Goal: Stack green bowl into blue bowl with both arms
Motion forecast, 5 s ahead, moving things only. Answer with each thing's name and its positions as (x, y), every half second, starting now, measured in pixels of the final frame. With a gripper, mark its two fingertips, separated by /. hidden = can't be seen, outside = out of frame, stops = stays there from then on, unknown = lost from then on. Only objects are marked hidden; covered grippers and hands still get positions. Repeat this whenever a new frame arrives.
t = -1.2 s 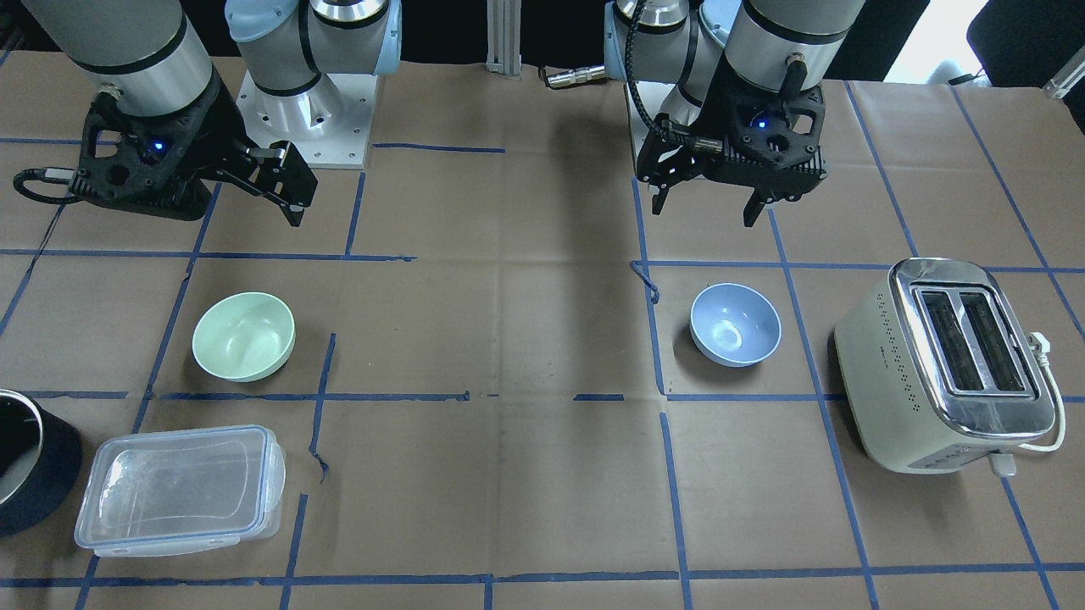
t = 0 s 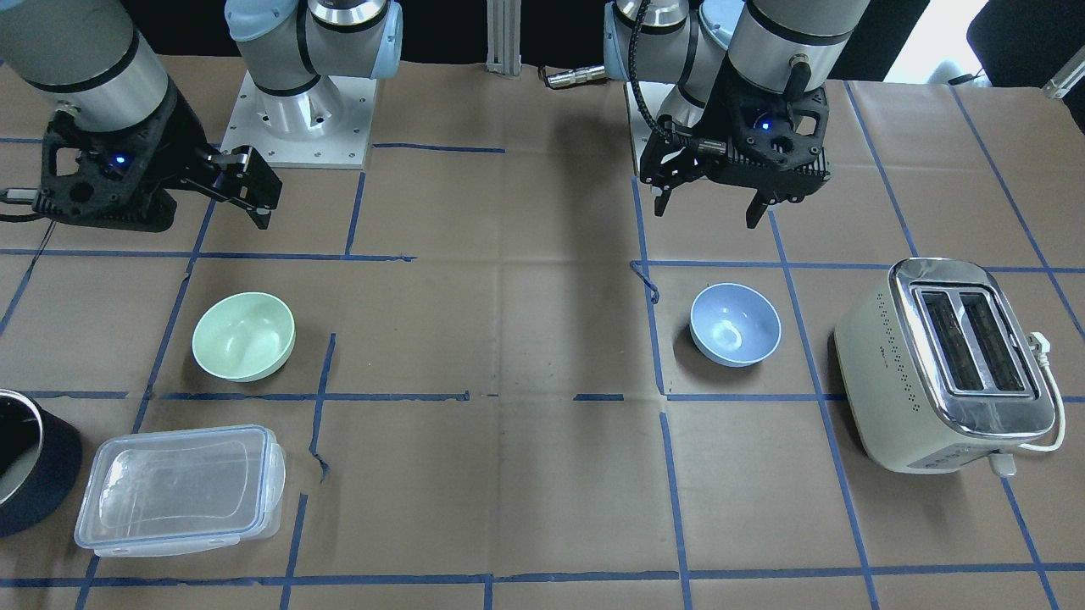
green bowl: (242, 336) (242, 336) (242, 336) (242, 336) (242, 336) (242, 336) (239, 333) (234, 330) (215, 303) (188, 262) (233, 276)
blue bowl: (734, 324) (734, 324) (734, 324) (731, 325) (712, 333) (693, 340) (624, 354) (537, 369) (501, 376) stops
robot's left gripper: (744, 224)/(661, 213) (745, 249)/(672, 242) (730, 299)/(670, 296) (708, 325)/(662, 321) (689, 325)/(683, 325) (665, 332)/(662, 332) (536, 353)/(533, 353) (460, 361)/(457, 360) (457, 361)/(451, 360) (480, 354)/(431, 342) (580, 287)/(504, 275)
robot's right gripper: (262, 221)/(175, 214) (163, 213)/(82, 212) (156, 233)/(82, 233) (189, 284)/(122, 279) (226, 320)/(164, 317) (236, 322)/(177, 319) (217, 324)/(194, 323) (194, 326)/(190, 326) (144, 294)/(141, 294) (129, 258)/(125, 258) (150, 266)/(146, 266)

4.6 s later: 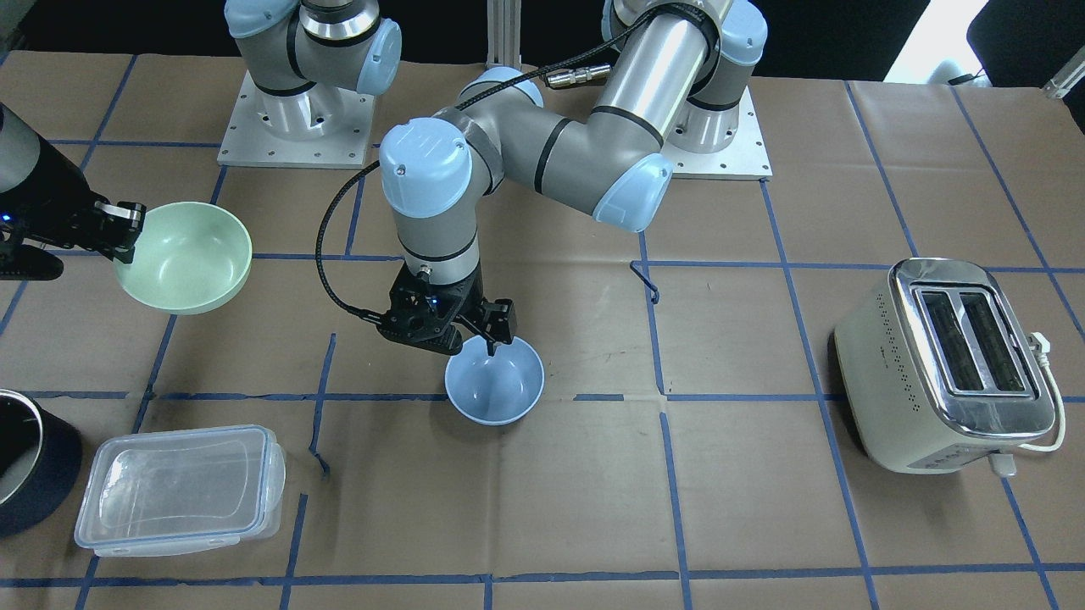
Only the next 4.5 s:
green bowl: (185, 258) (240, 278) (294, 299) (397, 327) (490, 353) (492, 365) stops
robot's left gripper: (488, 348)/(434, 336) (596, 276)/(520, 264) (718, 223)/(638, 212) (738, 223)/(658, 211) stops
robot's right gripper: (130, 258)/(126, 258) (159, 270)/(155, 270) (303, 312)/(299, 312) (424, 328)/(420, 328) (443, 345)/(440, 345) (447, 357)/(443, 357) (453, 362)/(439, 361) (464, 353)/(402, 348) (400, 274)/(323, 267) (318, 204)/(235, 194)

